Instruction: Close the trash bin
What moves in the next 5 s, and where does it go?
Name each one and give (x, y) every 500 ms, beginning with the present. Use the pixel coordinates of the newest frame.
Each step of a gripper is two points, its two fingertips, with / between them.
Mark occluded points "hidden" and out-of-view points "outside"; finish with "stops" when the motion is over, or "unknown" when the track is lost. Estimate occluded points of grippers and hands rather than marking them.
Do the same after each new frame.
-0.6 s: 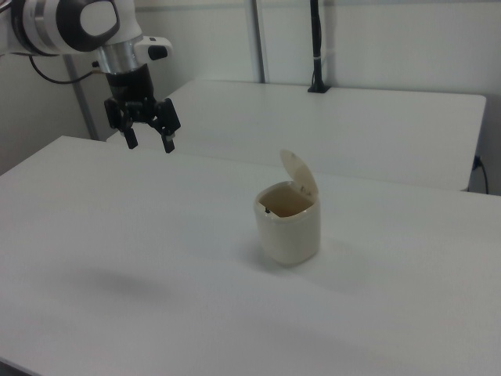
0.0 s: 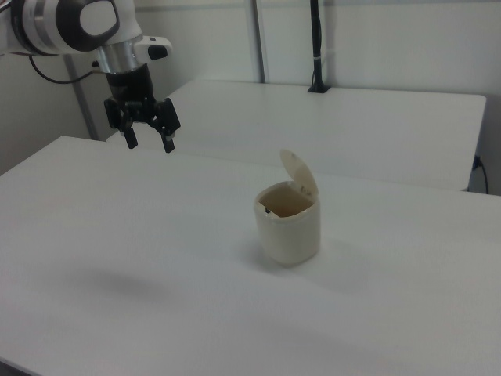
cream trash bin lid: (299, 173) (299, 173) (299, 173) (299, 173) (299, 173) (299, 173) (299, 173) (295, 178) (291, 182) (288, 191) (287, 198)
gripper: (170, 150)/(137, 147) (170, 150)/(137, 147) (167, 153)/(143, 151) (157, 155)/(154, 155) (180, 153)/(180, 153) (258, 133)/(258, 133) (309, 131)/(308, 131) (308, 151)/(307, 151) (289, 172)/(289, 172) (284, 203)/(284, 203) (271, 199)/(270, 199)

